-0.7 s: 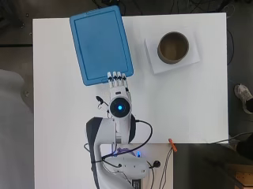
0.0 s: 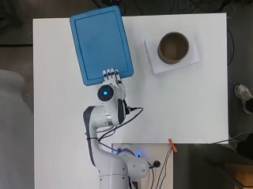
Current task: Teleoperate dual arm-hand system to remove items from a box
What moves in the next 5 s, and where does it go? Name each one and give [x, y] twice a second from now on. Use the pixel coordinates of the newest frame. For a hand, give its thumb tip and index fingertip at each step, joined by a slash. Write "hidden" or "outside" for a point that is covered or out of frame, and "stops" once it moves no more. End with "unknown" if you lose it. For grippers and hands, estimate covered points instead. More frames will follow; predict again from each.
blue plastic lid: [102, 46] [102, 46] [102, 46] [101, 45] [82, 41] [66, 65] [74, 115] [89, 130] stops
five-fingered robot hand: [104, 87]/[104, 71] [106, 85]/[105, 70] [106, 81]/[105, 65] [102, 79]/[100, 65] [79, 66]/[73, 56] [56, 76]/[47, 68] [46, 109]/[37, 98] [60, 94]/[58, 79] [86, 62]/[91, 46] [98, 56]/[99, 44] [99, 54]/[100, 43]

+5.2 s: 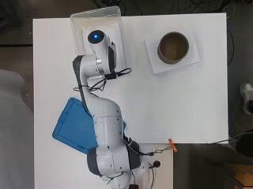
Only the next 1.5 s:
red and white snack packet: hidden [116, 50] [157, 40] hidden
five-fingered robot hand: [100, 53]/[100, 43] [115, 56]/[119, 43] [157, 46]/[162, 33] [156, 47]/[171, 34]

